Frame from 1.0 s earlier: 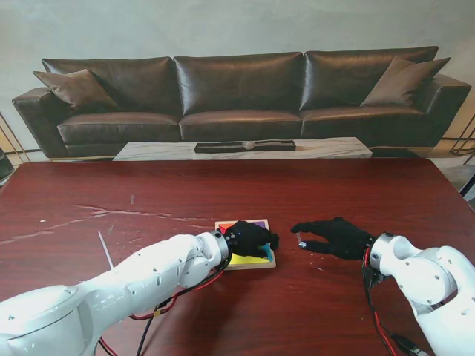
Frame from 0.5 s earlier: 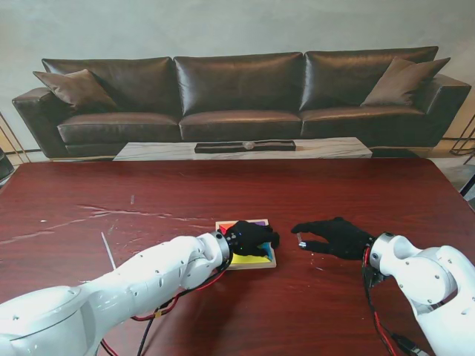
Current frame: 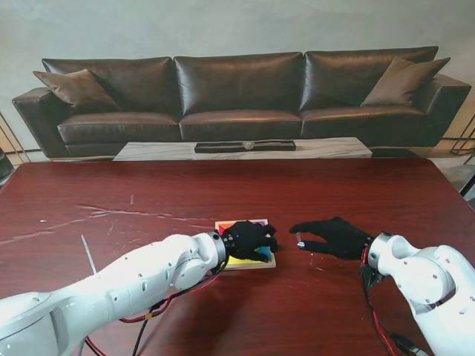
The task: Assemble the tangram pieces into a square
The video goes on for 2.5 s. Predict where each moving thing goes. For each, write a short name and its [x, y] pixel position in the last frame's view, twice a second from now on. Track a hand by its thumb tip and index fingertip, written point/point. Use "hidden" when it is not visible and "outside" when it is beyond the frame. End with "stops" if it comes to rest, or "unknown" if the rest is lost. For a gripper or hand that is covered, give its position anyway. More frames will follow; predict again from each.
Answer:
left hand: [267, 260]/[273, 250] [251, 255]/[256, 241] [235, 250]/[239, 232] [219, 245]/[223, 222] [204, 257]/[203, 229] [197, 260]/[195, 233]

